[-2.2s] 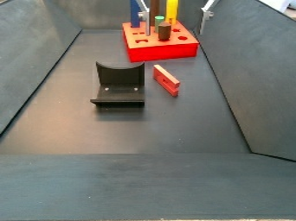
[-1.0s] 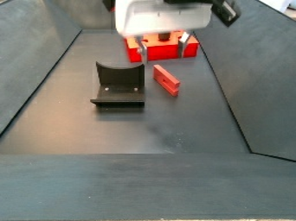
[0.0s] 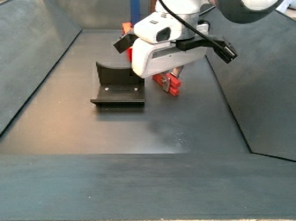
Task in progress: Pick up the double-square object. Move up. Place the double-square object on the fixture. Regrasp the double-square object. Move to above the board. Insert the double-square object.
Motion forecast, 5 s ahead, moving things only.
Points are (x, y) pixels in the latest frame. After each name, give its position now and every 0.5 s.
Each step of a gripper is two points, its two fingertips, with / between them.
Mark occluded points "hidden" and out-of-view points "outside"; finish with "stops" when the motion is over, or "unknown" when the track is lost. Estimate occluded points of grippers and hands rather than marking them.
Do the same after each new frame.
red double-square peg: (166, 80) (166, 79) (168, 78) (168, 65) (169, 47) (172, 24) (170, 8) (158, 3) (144, 6) (132, 12) (123, 17)
gripper: (161, 91)/(175, 85) (163, 89)/(173, 85) (165, 88)/(176, 83) (166, 78)/(176, 74) (167, 61)/(178, 57) (169, 37)/(182, 34) (164, 16)/(178, 14) (147, 9)/(163, 9) (134, 8)/(151, 9) (123, 20)/(141, 22) (114, 28)/(134, 28)

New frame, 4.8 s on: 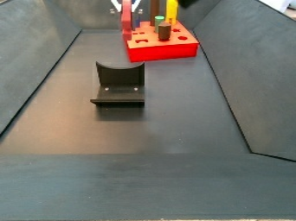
red double-square peg: (127, 17) (118, 18) (119, 42) hidden hidden hidden (120, 77) stops
gripper: (117, 27)/(136, 28) (109, 28)/(128, 28) (112, 49)/(129, 49) (113, 73)/(129, 73) (112, 88)/(127, 87) (99, 77)/(134, 77) (95, 54)/(133, 54) (94, 23)/(133, 22) (97, 7)/(135, 5) (97, 10)/(135, 5) (97, 11)/(136, 6)

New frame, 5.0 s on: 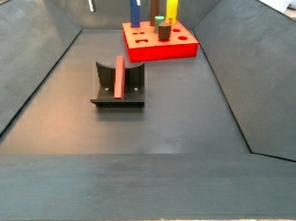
red double-square peg: (120, 77) (120, 77) (120, 77) (120, 77) (120, 77) (120, 77) (120, 77) (119, 72) (114, 48) (113, 19) (127, 1)
gripper: (97, 11)/(136, 6) (96, 8)/(137, 5) (96, 6)/(138, 3) (99, 17)/(139, 14) (104, 48)/(140, 45) (105, 69)/(139, 67) (105, 74)/(138, 72) (113, 70)/(128, 70) (107, 44)/(123, 43) (100, 13)/(119, 12) outside

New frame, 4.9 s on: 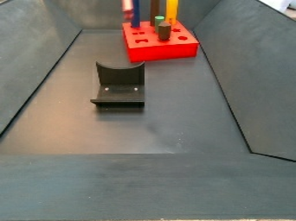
red double-square peg: (127, 1) hidden hidden hidden hidden hidden (150, 0) (145, 1) (139, 4) (138, 12) (137, 17)
gripper: outside outside outside outside outside outside outside outside outside (138, 6)/(139, 9) (136, 11)/(137, 15)

